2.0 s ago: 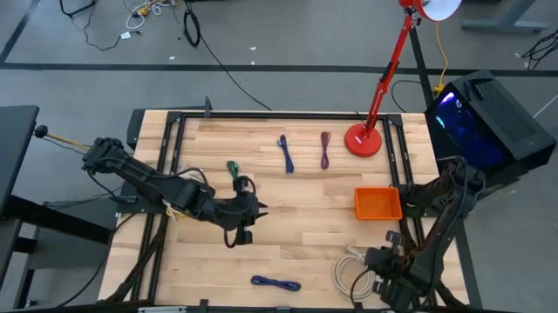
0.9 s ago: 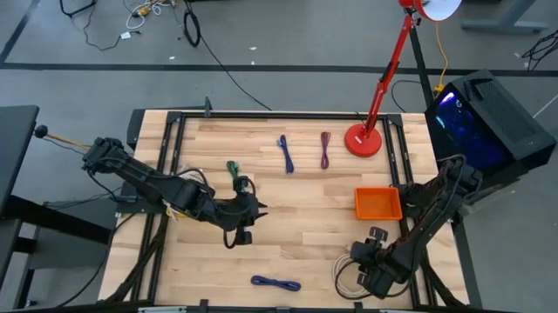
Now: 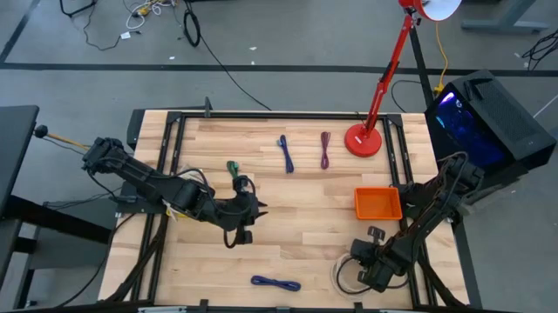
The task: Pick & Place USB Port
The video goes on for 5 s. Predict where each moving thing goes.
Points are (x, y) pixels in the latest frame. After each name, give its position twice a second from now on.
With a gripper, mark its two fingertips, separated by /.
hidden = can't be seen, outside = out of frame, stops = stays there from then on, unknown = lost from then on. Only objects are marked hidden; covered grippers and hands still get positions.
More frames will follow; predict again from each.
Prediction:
large white coiled USB cable: (352, 273) (347, 241) (343, 203) (334, 161) (330, 161) (326, 161) (323, 162) (323, 161) (327, 157) (325, 158) (318, 158)
robot's left gripper: (268, 206)/(268, 213) (270, 204)/(271, 210) (274, 199)/(275, 205) (290, 184)/(292, 190) (301, 176)/(302, 182) (307, 176)/(308, 182) (307, 170)/(308, 177) (305, 171)/(307, 177) (305, 171)/(306, 177) (306, 163)/(307, 170) (307, 163)/(308, 164)
robot's right gripper: (358, 256)/(358, 254) (354, 226)/(355, 224) (349, 182)/(350, 181) (350, 143)/(351, 142) (345, 143)/(346, 142) (340, 145)/(341, 144) (340, 144)/(341, 143) (341, 143)/(342, 142) (348, 136)/(349, 135) (343, 140)/(344, 139) (341, 142)/(342, 141)

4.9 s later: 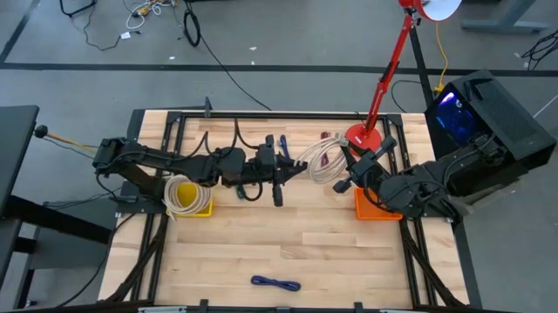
large white coiled USB cable: (323, 160) (298, 151) (274, 141) (237, 149) (218, 166) (212, 171) (205, 169) (197, 167) (193, 168) (190, 168) (192, 180)
robot's left gripper: (308, 164)/(308, 165) (305, 158)/(306, 160) (276, 148)/(277, 149) (228, 157)/(229, 158) (207, 170)/(208, 171) (204, 179)/(205, 180) (201, 183)/(202, 184) (188, 166)/(188, 167) (180, 170)/(181, 171) (180, 160)/(181, 161) (178, 181)/(178, 182)
robot's right gripper: (341, 142)/(342, 141) (338, 144)/(347, 136) (350, 139)/(363, 129) (352, 142)/(363, 133) (352, 142)/(363, 133) (348, 146)/(358, 138) (347, 149)/(356, 141) (346, 150)/(355, 142) stops

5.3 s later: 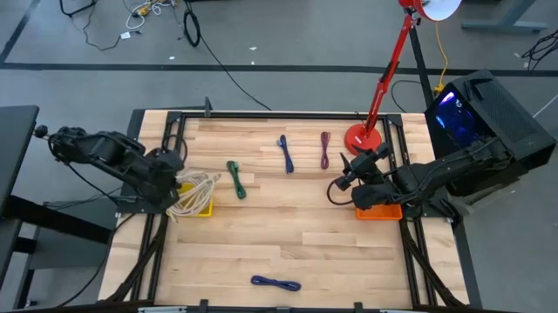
large white coiled USB cable: (194, 190) (194, 183) (192, 172) (189, 174) (192, 179) (195, 182) (197, 183) (195, 185) (192, 187) (192, 189) (192, 192)
small white coiled USB cable: (187, 196) (187, 196) (187, 196) (187, 196) (186, 202) (186, 206) (186, 210) (187, 226) (194, 239) stops
robot's left gripper: (182, 186)/(182, 187) (184, 176)/(185, 176) (180, 160)/(181, 161) (175, 172)/(176, 173) (181, 181)/(181, 182) (182, 186)/(182, 188) (183, 189)/(184, 192) (182, 192)/(183, 194) (174, 194)/(175, 195) (171, 203)/(172, 205) (179, 202)/(182, 207)

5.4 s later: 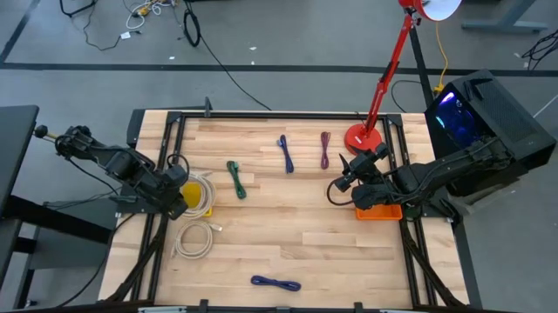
small white coiled USB cable: (194, 239) (194, 239) (194, 239) (194, 239) (195, 239) (195, 238) (200, 239) (213, 241) (221, 230) (215, 205) (208, 190)
robot's left gripper: (182, 202)/(185, 207) (199, 226)/(200, 233) (206, 246)/(206, 254) (201, 251)/(204, 258) (201, 250)/(203, 257) (203, 250)/(206, 257) (208, 251)/(208, 252) (215, 259)/(215, 259) (237, 259)/(237, 260) (222, 227)/(223, 228) (213, 210)/(213, 211)

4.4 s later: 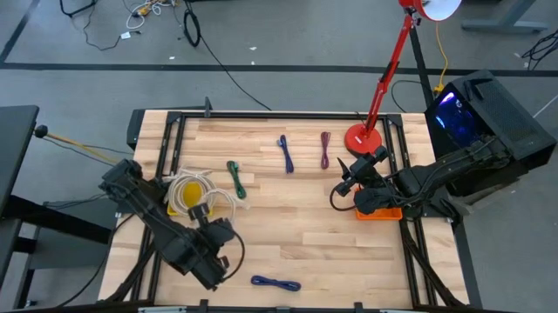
small white coiled USB cable: (216, 208) (209, 193) (191, 185) (186, 181) (185, 182) (186, 185) stops
robot's left gripper: (221, 230)/(222, 231) (219, 213)/(219, 213) (192, 202)/(193, 203) (186, 199)/(186, 200) (189, 201)/(190, 202) (192, 203)/(193, 204) (191, 200)/(192, 202) (190, 198)/(192, 200) (194, 192)/(198, 199) (229, 172)/(233, 180) (251, 164)/(255, 172)
robot's right gripper: (338, 157)/(347, 150) (338, 159)/(347, 151) (338, 159)/(347, 151) (338, 159)/(347, 151) (338, 159)/(347, 151) (338, 159)/(347, 151) (338, 159)/(347, 151) (338, 159)/(347, 151) (338, 159)/(347, 151) (335, 156)/(343, 148) (320, 150)/(326, 143)

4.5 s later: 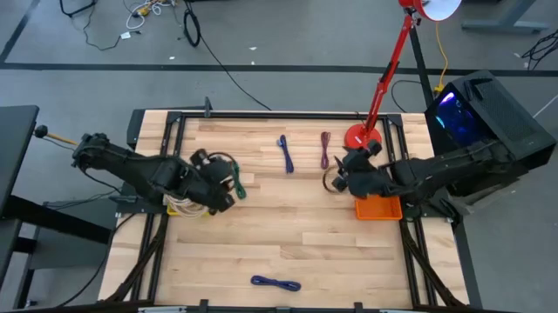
robot's left gripper: (229, 172)/(233, 180) (251, 164)/(255, 172) (255, 169)/(258, 177) (242, 170)/(242, 177) (246, 185)/(244, 192) (244, 188)/(241, 195) (247, 191)/(244, 197) (249, 194)/(245, 200) (243, 190)/(240, 196) (244, 191)/(242, 197) (233, 179)/(236, 184)
robot's right gripper: (335, 156)/(343, 148) (320, 150)/(326, 143) (314, 157)/(319, 150) (306, 169)/(310, 161) (303, 171)/(306, 163) (302, 176)/(304, 167) (301, 180)/(303, 170) stops

